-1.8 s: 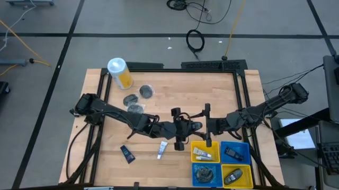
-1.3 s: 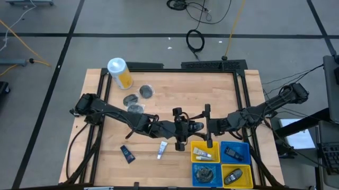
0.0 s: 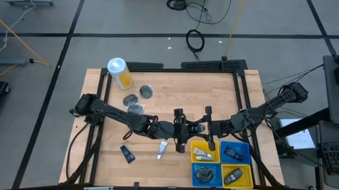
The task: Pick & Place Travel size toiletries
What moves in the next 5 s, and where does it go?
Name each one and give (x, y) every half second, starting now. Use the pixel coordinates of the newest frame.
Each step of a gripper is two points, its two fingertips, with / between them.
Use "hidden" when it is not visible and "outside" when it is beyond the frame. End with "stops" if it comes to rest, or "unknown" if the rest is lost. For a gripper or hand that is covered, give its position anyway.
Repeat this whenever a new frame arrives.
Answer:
gray deodorant bottle: (196, 129) (195, 128) (196, 127) (202, 130) (217, 149) (230, 169) (233, 177) (235, 179) (237, 181) stops
robot's left gripper: (197, 124)/(198, 133) (197, 121)/(198, 135) (193, 119)/(195, 132) (182, 114)/(184, 126) (178, 112)/(181, 125) (178, 113)/(181, 125) (178, 113)/(181, 125) (178, 113)/(181, 125) (178, 113)/(181, 125) (165, 113)/(169, 125) (138, 103)/(145, 112)
robot's right gripper: (189, 132)/(188, 124) (189, 132)/(188, 124) (189, 132)/(189, 123) (193, 131)/(193, 123) (210, 152)/(208, 145) (226, 177)/(225, 171) (230, 181)/(231, 175) (233, 178)/(234, 172) (233, 179)/(235, 170) (220, 177)/(219, 168) (201, 154)/(201, 146)

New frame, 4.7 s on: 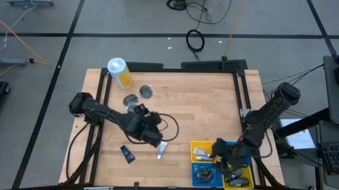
wrapped round gray soap: (131, 100) hidden (131, 100) (131, 100) (131, 100) (131, 101) hidden hidden (150, 100) (159, 106) (166, 114)
wrapped round gray soap: (136, 110) (136, 110) (136, 110) (136, 110) (135, 111) (135, 111) (135, 119) stops
robot's left gripper: (151, 112)/(157, 122) (135, 100)/(143, 107) (133, 97)/(141, 102) (134, 98)/(141, 104) (136, 98)/(138, 100) (139, 101)/(139, 101) (140, 99)/(140, 99) (140, 101)/(140, 101) (147, 102)/(147, 102) (160, 102)/(160, 102) (166, 111)/(166, 111)
robot's right gripper: (210, 166)/(209, 158) (199, 153)/(199, 144) (196, 153)/(196, 144) (196, 152)/(195, 143) (196, 152)/(195, 143) (196, 152)/(195, 143) (196, 152)/(195, 143) (196, 152)/(195, 143) (196, 151)/(195, 143) (190, 137)/(190, 129) (186, 127)/(187, 119)

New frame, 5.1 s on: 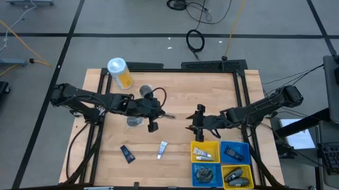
wrapped round gray soap: (167, 116) (173, 127) (175, 128) (178, 128) (181, 128) (190, 137) (199, 146) (205, 164) (204, 173) stops
robot's left gripper: (166, 112)/(166, 112) (170, 122)/(170, 122) (173, 121)/(173, 121) (176, 122)/(176, 122) (177, 124)/(177, 124) (176, 122)/(176, 126) (174, 116)/(175, 125) (174, 117)/(175, 125) (169, 119)/(171, 127) stops
robot's right gripper: (185, 127)/(186, 118) (181, 130)/(181, 121) (181, 137)/(181, 128) (178, 133)/(178, 124) (179, 130)/(179, 129) (181, 132)/(181, 131) (195, 149)/(195, 148) (208, 167)/(208, 166) (211, 177)/(211, 176) stops

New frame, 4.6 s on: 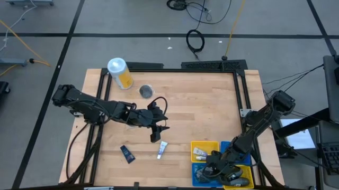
wrapped round gray soap: (146, 91) (146, 91) (146, 91) (146, 91) (146, 91) hidden (146, 91) (146, 91) (147, 92) (150, 95) (155, 100)
robot's left gripper: (169, 119)/(170, 127) (169, 119)/(170, 127) (169, 119)/(170, 127) (169, 119)/(170, 127) (149, 106)/(154, 113) (143, 89)/(148, 94) (147, 86)/(152, 89) (147, 92)/(152, 96) (150, 94)/(150, 94) (155, 94)/(155, 94) (158, 99)/(158, 99)
robot's right gripper: (212, 178)/(211, 177) (210, 177)/(210, 176) (208, 180)/(207, 174) (203, 175)/(201, 167) (195, 165)/(192, 157) (189, 156)/(187, 148) (189, 156)/(186, 148) (189, 156)/(186, 148) (189, 156)/(186, 148) (189, 156)/(186, 148) (184, 148)/(183, 139)

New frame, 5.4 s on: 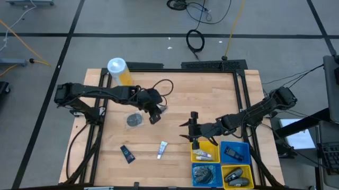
wrapped round gray soap: (160, 110) (165, 122) (168, 127) (178, 142) (182, 150) (183, 151) (183, 151) (183, 151) (181, 148) (178, 143) (175, 137)
robot's left gripper: (161, 111)/(161, 111) (165, 123)/(165, 123) (168, 128)/(168, 128) (174, 131)/(174, 131) (168, 132)/(168, 132) (172, 143)/(171, 149) (176, 139)/(176, 148) (178, 139)/(178, 148) (177, 143)/(177, 150) (175, 144)/(175, 144) (173, 131)/(173, 131)

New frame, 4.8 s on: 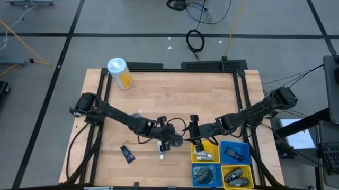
wrapped round gray soap: (176, 140) (173, 132) (171, 122) (172, 121) (172, 119) (174, 120) (177, 122) (177, 123) (177, 125) (182, 131) (189, 140)
robot's left gripper: (173, 135)/(173, 135) (171, 126)/(171, 126) (167, 117)/(167, 117) (168, 117)/(168, 117) (168, 117)/(168, 117) (169, 117)/(169, 117) (172, 119)/(172, 119) (173, 119)/(173, 119) (174, 121)/(174, 122) (170, 115)/(174, 122) (167, 116)/(172, 127)
robot's right gripper: (183, 139)/(182, 131) (181, 136)/(181, 128) (178, 131)/(179, 124) (176, 126)/(177, 120) (177, 125)/(178, 118) (182, 120)/(183, 115) (180, 121)/(181, 116) (178, 119)/(178, 117) (178, 121)/(178, 120) (181, 123)/(181, 122) (194, 141)/(193, 140)

